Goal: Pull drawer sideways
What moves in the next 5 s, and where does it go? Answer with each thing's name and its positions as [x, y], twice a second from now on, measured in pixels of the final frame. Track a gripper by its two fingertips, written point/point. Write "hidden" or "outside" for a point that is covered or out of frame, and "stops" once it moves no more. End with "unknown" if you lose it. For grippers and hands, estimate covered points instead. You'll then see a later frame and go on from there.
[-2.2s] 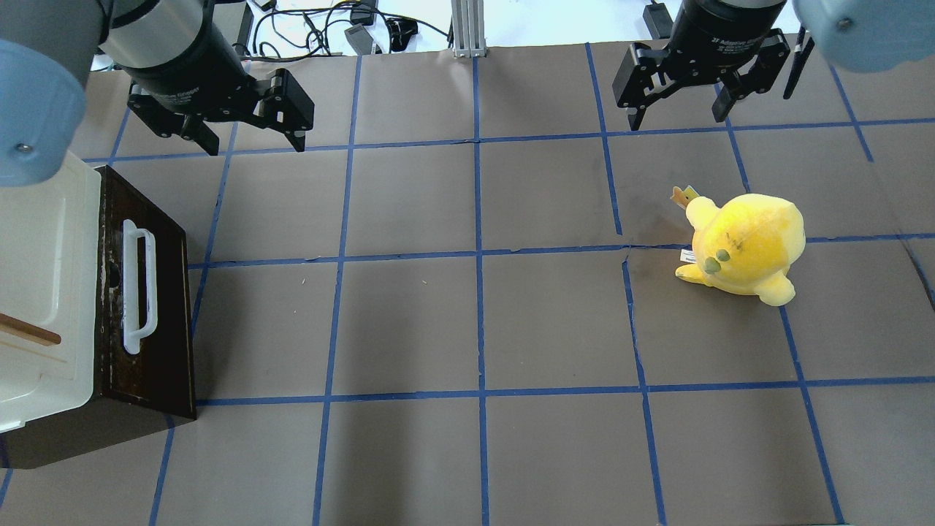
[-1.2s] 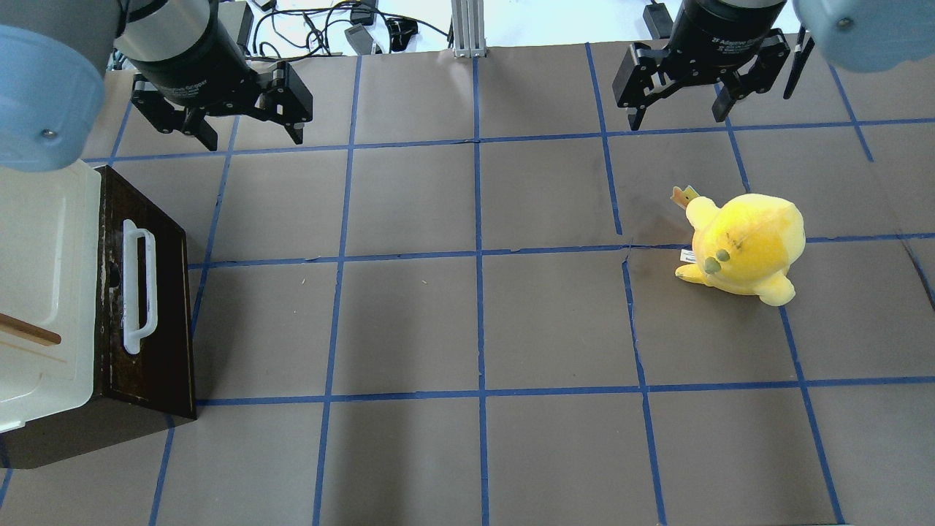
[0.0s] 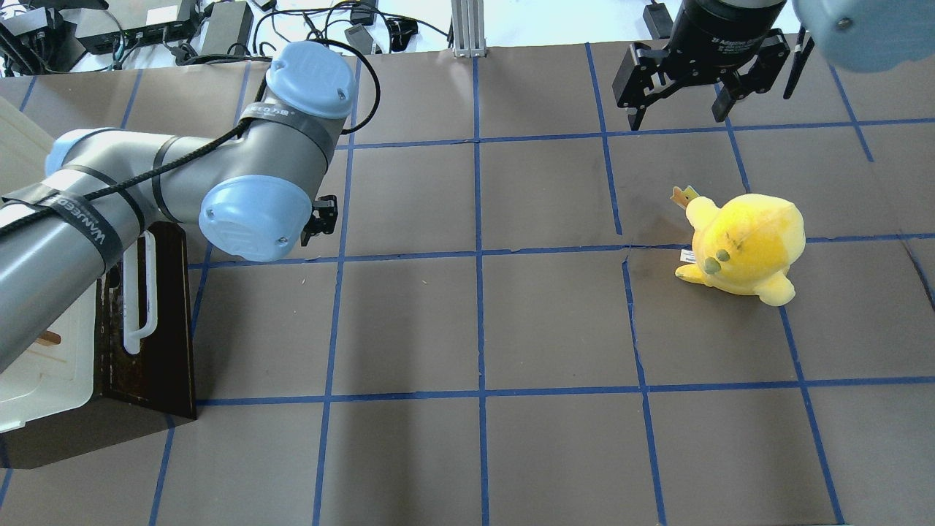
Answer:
robot's left gripper: [234, 238]/[299, 240] [192, 257]/[253, 270] [156, 263]/[213, 281] [136, 260]/[190, 283] [125, 247]/[173, 276] [117, 252]/[163, 279] [114, 258]/[158, 285] [118, 260]/[156, 283] [121, 263]/[153, 282] [126, 266]/[150, 281] [130, 266]/[152, 279]

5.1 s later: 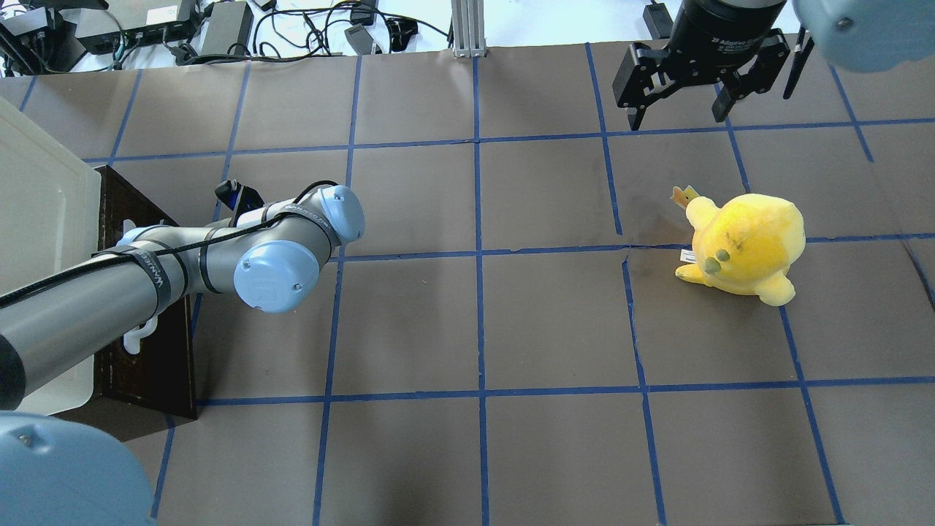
dark wooden drawer with white handle: [91, 298] [91, 298] [91, 298] [95, 297] [100, 295] [105, 293] [121, 290] [137, 286] [145, 283] [151, 282] [155, 281]
robot's left gripper: [131, 266]/[152, 279] [133, 268]/[149, 277] [135, 269]/[146, 276] [136, 269]/[147, 276] [139, 266]/[150, 273] [147, 259]/[158, 266] [160, 258]/[171, 265] [187, 259]/[197, 266] [190, 256]/[201, 263] [205, 250]/[216, 257] [208, 249]/[219, 256]

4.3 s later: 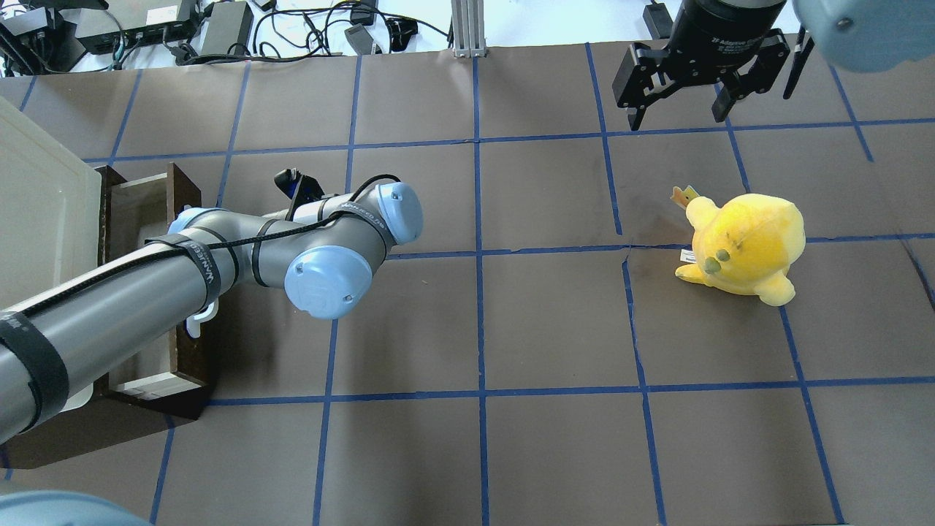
robot's left gripper: [197, 253]/[208, 260] [207, 249]/[218, 256] [208, 249]/[219, 255] [209, 247]/[220, 254] [209, 243]/[224, 252] [208, 235]/[239, 255] [262, 228]/[304, 250] [306, 227]/[368, 243] [282, 218]/[356, 216] [223, 211]/[304, 198] [206, 204]/[285, 190]

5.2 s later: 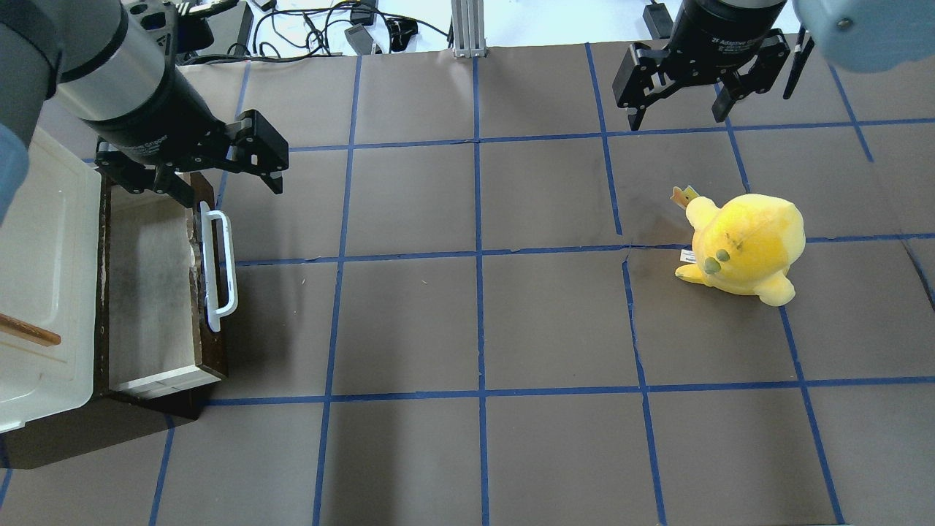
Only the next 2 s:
robot's left gripper: [198, 200]/[278, 186] [193, 174]/[271, 159] [196, 150]/[274, 136] [197, 157]/[275, 147] [199, 163]/[276, 155]

